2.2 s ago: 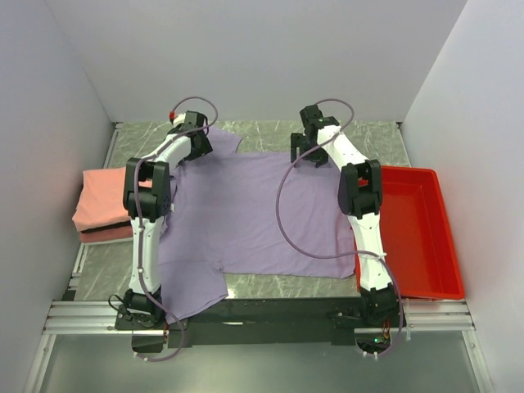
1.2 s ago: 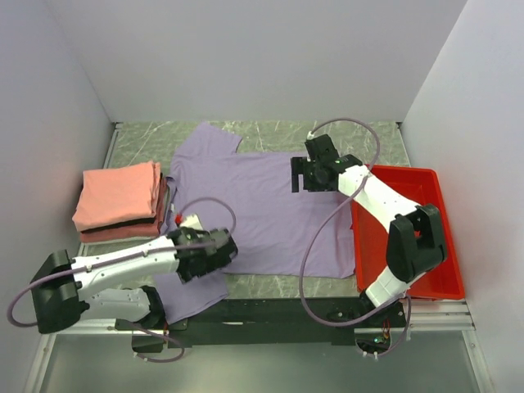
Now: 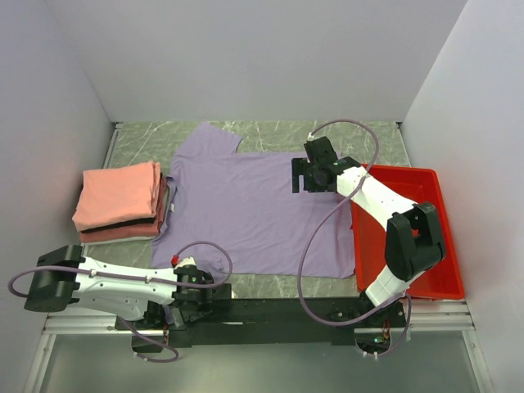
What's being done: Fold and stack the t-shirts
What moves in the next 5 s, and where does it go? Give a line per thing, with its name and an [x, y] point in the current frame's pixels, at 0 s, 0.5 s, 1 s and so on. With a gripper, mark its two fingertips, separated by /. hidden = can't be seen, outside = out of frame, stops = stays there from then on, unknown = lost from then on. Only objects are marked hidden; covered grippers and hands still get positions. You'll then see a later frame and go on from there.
purple t-shirt: [243, 215] [243, 215] [243, 215] [244, 215] [244, 214] [244, 214] [244, 214] [244, 214] [245, 211] [246, 205] [249, 199]
robot's left gripper: [186, 320]/[212, 309] [190, 314]/[213, 303] [190, 308]/[207, 300] [191, 299]/[191, 299] [194, 290]/[194, 290] [196, 285]/[196, 285] [198, 284]/[198, 284] [196, 283]/[196, 283] [194, 273]/[194, 273] [203, 239]/[203, 239] [202, 213]/[202, 213]
robot's right gripper: [296, 189]/[321, 189] [296, 190]/[320, 189] [295, 190]/[319, 189] [295, 191]/[319, 190] [306, 227]/[331, 227] [310, 272]/[334, 278] [310, 268]/[332, 279] [322, 271]/[325, 272] [323, 260]/[323, 260] [326, 249]/[326, 249] [324, 236]/[324, 236]

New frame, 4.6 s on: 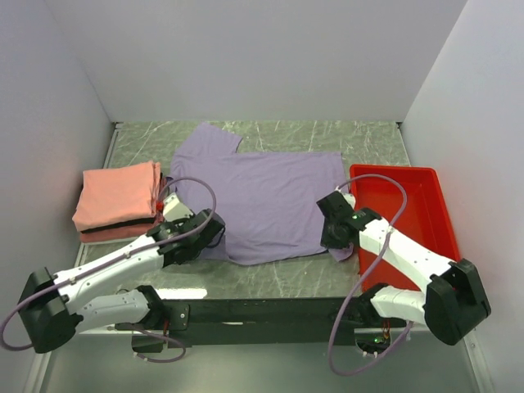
purple t-shirt: [246, 204] [250, 197] [251, 192] stops
robot's left gripper: [205, 233]/[205, 233] [202, 207]/[202, 207] [207, 189]/[207, 189] [198, 174]/[215, 170] [191, 195]/[217, 186] [198, 210]/[214, 205] [199, 202]/[199, 202] [191, 187]/[191, 187] [174, 182]/[183, 181] [173, 173]/[199, 165] [201, 201]/[226, 193]
robot's right gripper: [327, 245]/[327, 245] [324, 232]/[324, 232] [322, 219]/[322, 219] [321, 197]/[334, 199] [311, 201]/[332, 203] [307, 208]/[328, 210] [307, 208]/[328, 210] [306, 209]/[327, 211] [307, 209]/[328, 211] [306, 211]/[327, 212] [301, 220]/[322, 222]

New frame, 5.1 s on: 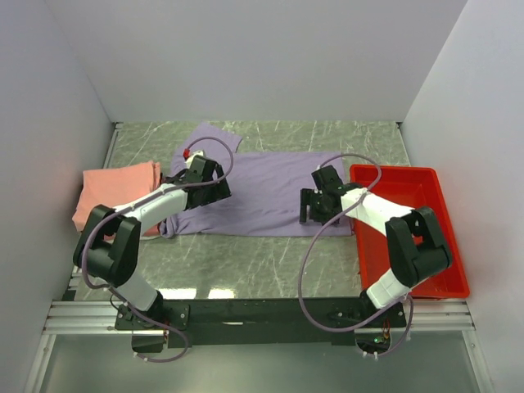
purple t-shirt: [251, 190] [252, 190] [254, 191] [254, 191] [255, 191] [256, 192] [256, 192] [256, 193] [256, 196] [253, 204] [253, 204]
robot's left gripper: [202, 202]/[226, 194] [210, 215]/[235, 207] [211, 222]/[237, 215] [200, 214]/[225, 204] [186, 224]/[210, 212] [168, 233]/[192, 218] [178, 210]/[202, 195] [191, 219]/[215, 206] [186, 230]/[208, 216] [176, 244]/[199, 227] [185, 176]/[209, 160]
robot's right gripper: [301, 222]/[322, 223] [316, 222]/[335, 228] [317, 223]/[338, 228] [283, 225]/[304, 225] [294, 228]/[315, 230] [301, 227]/[321, 231] [298, 220]/[319, 222] [301, 226]/[322, 227] [300, 237]/[321, 236] [299, 251]/[322, 250] [300, 176]/[325, 180]

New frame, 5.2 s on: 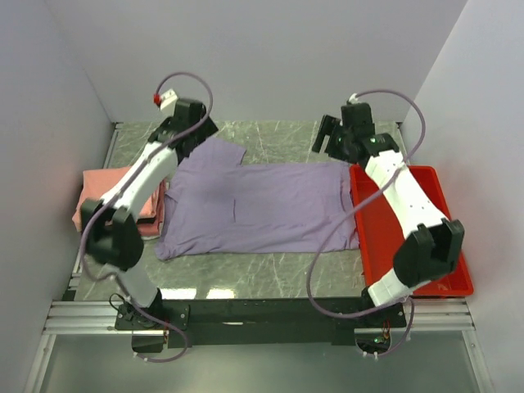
robot's left gripper: [186, 145]/[209, 129] [186, 138]/[207, 127] [195, 138]/[212, 129] [198, 141]/[210, 137] [206, 142]/[206, 141] [208, 145]/[208, 145] [210, 143]/[210, 143] [211, 146]/[211, 146] [210, 146]/[210, 146] [208, 155]/[208, 155] [204, 172]/[204, 172]
robot's right gripper: [314, 148]/[338, 155] [324, 138]/[347, 146] [323, 151]/[345, 159] [323, 151]/[345, 158] [325, 152]/[347, 159] [324, 150]/[345, 156] [325, 155]/[345, 161] [328, 163]/[343, 167] [334, 165]/[334, 165] [331, 171]/[331, 171] [336, 181]/[336, 181]

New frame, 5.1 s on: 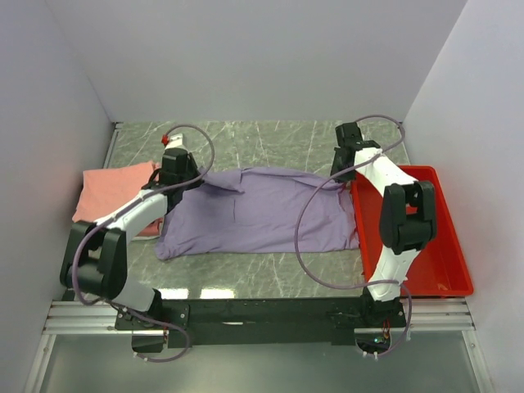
purple t-shirt: [256, 212] [256, 217] [256, 220] stops
robot's left gripper: [201, 175]/[201, 175] [188, 182]/[188, 182] [179, 202]/[179, 202] [176, 228]/[176, 228] [162, 238]/[179, 215] [169, 222]/[186, 205] [171, 219]/[183, 207] [177, 216]/[177, 216] [174, 214]/[174, 214] [172, 221]/[173, 220] [171, 227]/[181, 216]
robot's right gripper: [338, 181]/[338, 181] [344, 182]/[344, 182] [347, 184]/[347, 184] [346, 198]/[350, 199] [309, 193]/[319, 193] [228, 228]/[236, 224] [221, 238]/[228, 234] [216, 242]/[220, 239] [219, 237]/[219, 237] [227, 233]/[227, 233] [238, 246]/[249, 236]

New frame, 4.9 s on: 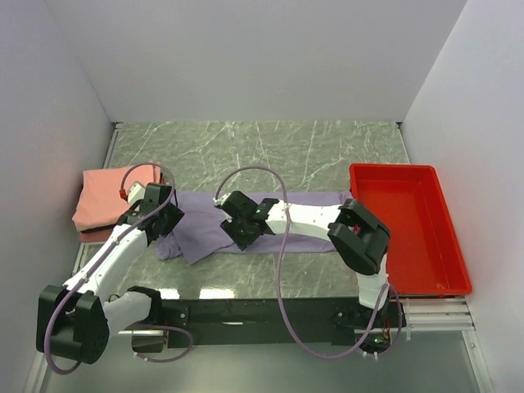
purple t-shirt: [255, 223] [255, 223] [259, 217] [255, 224] [249, 223] [246, 218] [245, 214] stops
robot's left gripper: [171, 225]/[179, 215] [180, 227]/[199, 209] [195, 206]/[214, 191] [220, 158]/[239, 145] [250, 144]/[268, 134] [241, 138]/[258, 125] [234, 121]/[252, 108] [217, 174]/[240, 160] [221, 275]/[247, 264] [212, 312]/[236, 304] [212, 306]/[226, 300]
robot's right gripper: [239, 246]/[247, 238] [255, 210]/[279, 202] [284, 215]/[307, 214] [261, 250]/[282, 244] [232, 275]/[251, 263] [247, 277]/[265, 263] [258, 263]/[280, 251] [278, 240]/[302, 235] [276, 261]/[295, 252] [280, 283]/[296, 275] [280, 287]/[293, 280]

